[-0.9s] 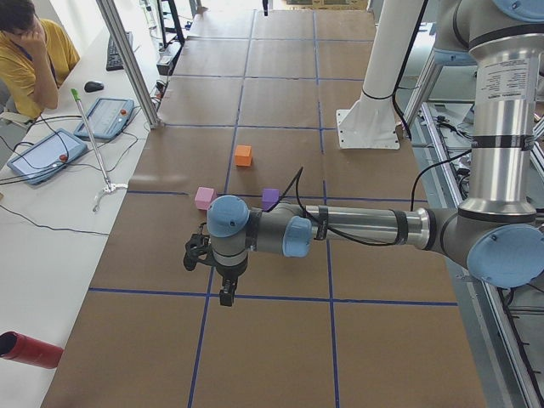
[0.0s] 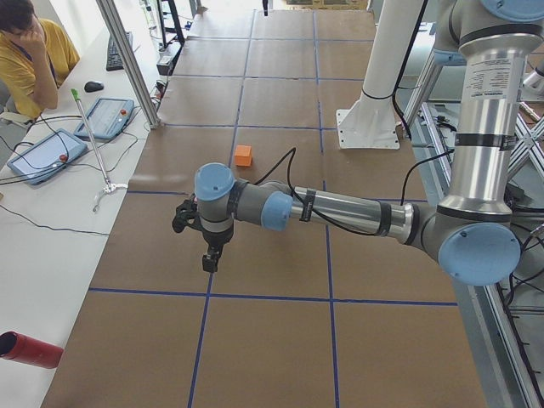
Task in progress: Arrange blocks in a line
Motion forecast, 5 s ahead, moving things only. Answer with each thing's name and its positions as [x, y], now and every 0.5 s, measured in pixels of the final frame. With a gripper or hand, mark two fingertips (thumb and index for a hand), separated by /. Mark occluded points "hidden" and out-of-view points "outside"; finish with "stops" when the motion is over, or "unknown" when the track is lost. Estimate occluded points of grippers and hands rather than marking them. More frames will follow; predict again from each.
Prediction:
orange block: [243, 156] [243, 156] [243, 156] [243, 156] [243, 156] [243, 156] [241, 167] [237, 187] [237, 195] stops
left gripper: [209, 272]/[212, 266] [209, 219]/[212, 214] [220, 193]/[223, 188] [231, 167]/[233, 162] [239, 156]/[240, 149] [242, 160]/[243, 152] [242, 174]/[243, 165] [239, 194]/[240, 185] [230, 201]/[231, 193] [218, 202]/[220, 194] [206, 203]/[209, 196]
person's hand: [39, 25]/[33, 19] [39, 25]/[33, 19] [38, 24]/[32, 19] [38, 24]/[30, 19] [39, 25]/[31, 21] [41, 26]/[34, 23] [36, 28]/[29, 25] [24, 29]/[18, 26] [22, 30]/[16, 27] [25, 30]/[18, 27] [28, 30]/[19, 28]

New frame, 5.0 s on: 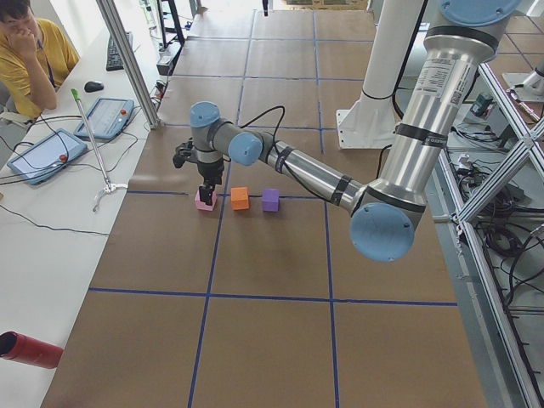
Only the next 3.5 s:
left gripper: [206, 203]/[208, 196] [211, 247]/[214, 240] [217, 292]/[220, 284] [216, 298]/[220, 291] stops
person's hand: [28, 30]/[20, 28] [30, 25]/[22, 23] [32, 21]/[24, 18] outside outside outside outside outside

